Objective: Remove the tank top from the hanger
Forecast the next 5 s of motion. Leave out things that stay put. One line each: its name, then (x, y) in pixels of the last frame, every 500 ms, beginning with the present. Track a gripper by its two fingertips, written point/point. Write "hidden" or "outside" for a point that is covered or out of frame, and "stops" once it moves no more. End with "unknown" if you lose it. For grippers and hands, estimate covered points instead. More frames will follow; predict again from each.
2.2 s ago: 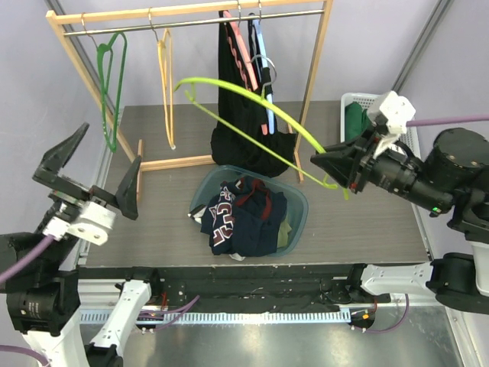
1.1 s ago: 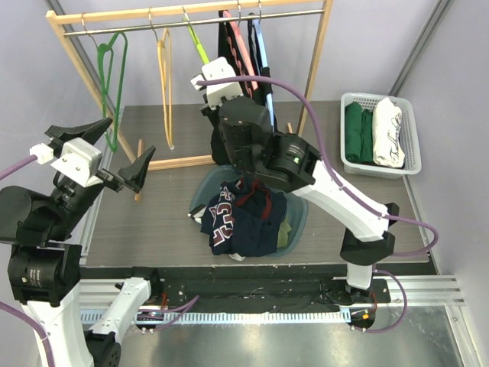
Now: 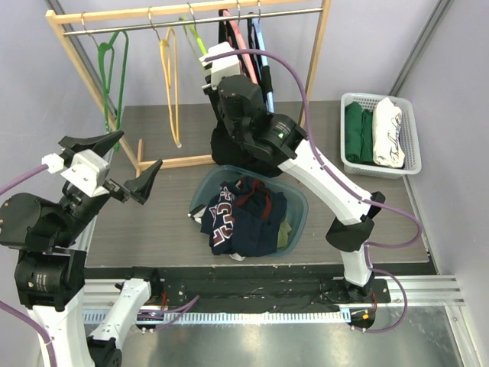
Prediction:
lime green hanger: (209, 70) (197, 71) (181, 77) (178, 77) (182, 77) (185, 74) (182, 69) (188, 74) (189, 80) (182, 84) (179, 86)
robot's right gripper: (219, 90)/(222, 89) (202, 95)/(206, 93) (189, 97)/(192, 95) (189, 97)/(193, 95) (192, 99)/(207, 93) (234, 70)/(265, 61) (232, 72)/(259, 65) (235, 72)/(261, 67) (220, 56)/(248, 49) (224, 79)/(253, 73) (243, 91)/(273, 85)

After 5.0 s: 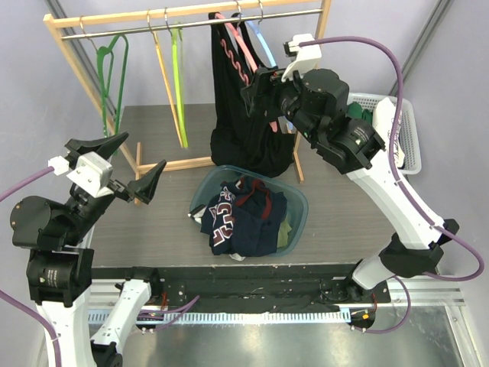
pink hanger: (248, 70) (246, 70) (245, 70) (245, 70) (247, 67) (242, 61) (246, 87) (275, 85) (325, 50) (350, 24) (396, 9)
black tank top: (244, 116) (244, 115) (244, 115) (244, 115) (244, 111) (240, 107) (240, 120) (255, 122) (275, 112) (280, 101) (307, 113)
robot's left gripper: (129, 131)/(165, 157) (129, 131)/(165, 157) (129, 131)/(165, 157) (129, 131)/(165, 157) (129, 133)/(165, 159) (128, 134)/(164, 159) (125, 126)/(162, 148) (125, 123)/(162, 144) (128, 124)/(164, 146) stops
robot's right gripper: (243, 91)/(273, 85) (250, 100)/(276, 95) (256, 96)/(263, 94) (255, 101)/(258, 101) (257, 100)/(260, 99) (253, 96)/(256, 95) (276, 134)/(279, 132) (315, 135)/(318, 132) (344, 133)/(346, 129) (360, 101)/(362, 97) (396, 86)/(399, 80)

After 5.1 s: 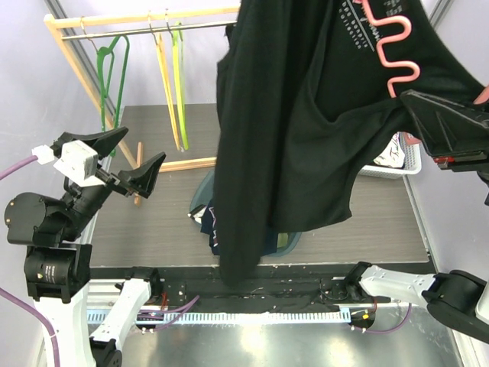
pink hanger: (401, 8) (370, 6) (317, 18) (266, 72) (235, 142) (225, 170) (220, 172) (215, 172) (212, 160) (212, 145) (210, 146)
black tank top: (309, 115) (298, 117) (266, 118) (246, 145) (237, 187) (233, 209) (227, 210) (223, 207) (222, 199) (221, 190) (221, 190)
robot's left gripper: (128, 126)/(164, 149) (127, 129)/(163, 152) (128, 131)/(164, 154) (134, 133)/(168, 162) (143, 143)/(174, 184) (176, 132)/(189, 177) (188, 150)/(190, 162) (190, 153)/(190, 157) (189, 136)/(190, 141) (182, 120)/(184, 125) (181, 125)/(183, 129)
robot's right gripper: (398, 84)/(401, 79) (371, 74)/(373, 69) (312, 68)/(315, 64) (317, 137)/(319, 133) (290, 183)/(291, 180) (280, 200)/(280, 196) (272, 188)/(273, 184) (270, 182)/(271, 179) (266, 172)/(274, 151) (298, 163)/(325, 139) (290, 157)/(310, 146)

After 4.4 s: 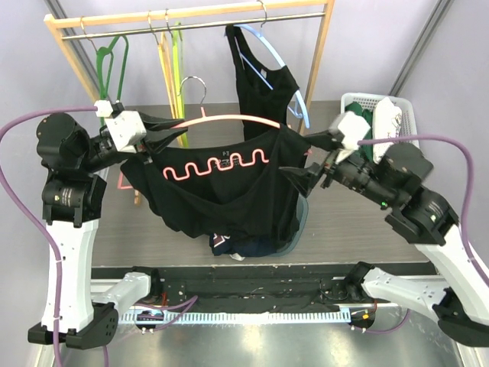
pink hanger: (212, 145) (211, 146) (209, 146) (210, 148) (210, 155) (211, 152) (222, 151) (238, 160) (244, 167) (245, 168) (248, 181)
black tank top: (222, 190) (221, 190) (220, 191) (220, 192) (228, 190) (230, 194) (227, 202) (227, 208) (231, 209) stops
robot's left gripper: (184, 121)/(186, 126) (181, 122)/(183, 127) (180, 127)/(182, 132) (180, 130)/(182, 134) (182, 137)/(184, 141) (182, 136)/(184, 140) (200, 126)/(202, 130) (219, 135)/(220, 139) (221, 146)/(222, 150) (221, 146)/(221, 151) (221, 151)/(221, 155)
robot's right gripper: (281, 167)/(304, 138) (306, 160)/(327, 147) (274, 156)/(289, 148) (277, 155)/(277, 155) (332, 136)/(332, 136) (325, 157)/(325, 157) (311, 170)/(334, 156) (280, 153)/(296, 125) (274, 170)/(284, 144) (274, 180)/(281, 160) (279, 177)/(280, 174)

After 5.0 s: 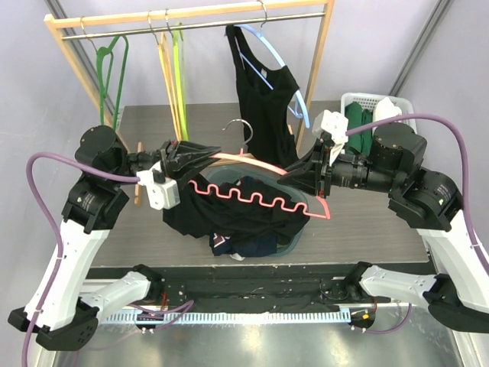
pink hanger: (247, 181) (281, 177) (306, 174) (315, 173) (318, 174) (325, 176) (354, 168) (345, 164) (323, 155) (292, 132) (261, 114)
black tank top: (231, 210) (237, 206) (242, 202) (244, 201) (244, 200) (245, 196) (248, 200) (253, 209) (254, 213) (253, 214) (250, 213)
robot's left gripper: (221, 151)/(221, 155) (214, 111)/(227, 156) (206, 136)/(223, 177) (236, 152)/(249, 188) (252, 159)/(252, 160) (239, 114)/(240, 115) (263, 111)/(264, 112) (255, 187)/(257, 193) (251, 223)/(252, 227) (248, 208)/(255, 236) (235, 176)/(246, 210)
robot's right gripper: (279, 177)/(280, 174) (309, 178)/(311, 174) (344, 181)/(346, 177) (352, 181)/(354, 177) (358, 182)/(361, 178) (355, 194)/(357, 190) (437, 213)/(440, 210) (374, 183)/(377, 181) (360, 173)/(364, 170) (319, 139)/(322, 136) (277, 110)/(281, 108)

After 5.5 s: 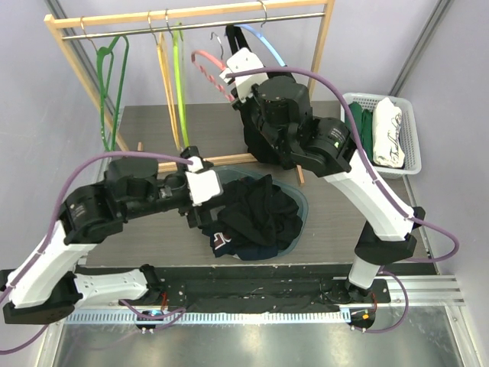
lime green hanger: (180, 86) (180, 86) (180, 86) (182, 84) (186, 80) (184, 78) (191, 81) (188, 83) stops
pink hanger: (243, 98) (235, 77) (246, 67) (237, 67) (223, 69) (213, 72) (213, 76) (203, 79) (212, 82) (201, 82) (201, 82)
light blue hanger: (271, 73) (271, 73) (271, 73) (271, 73) (271, 73) (271, 73) (271, 73) (271, 73) (271, 71) (270, 67) (273, 62)
small black tank top: (266, 107) (266, 107) (266, 107) (266, 107) (266, 107) (266, 107) (266, 107) (266, 107) (264, 106) (261, 101) (261, 95)
robot's left gripper: (213, 167)/(224, 206) (180, 135)/(203, 173) (169, 119)/(199, 155) (168, 118)/(198, 153) (169, 118)/(199, 153) (173, 116)/(203, 151) (178, 115)/(207, 150) (179, 113)/(209, 148) (182, 114)/(210, 149) stops
robot's right gripper: (248, 98)/(251, 95) (243, 81)/(247, 79) (252, 67)/(256, 65) (246, 68)/(250, 66) (221, 74)/(224, 72) (216, 91)/(237, 77) (310, 54)/(347, 45) (281, 75)/(315, 62) (278, 82)/(292, 76) (279, 89)/(283, 87) (282, 82)/(286, 80)

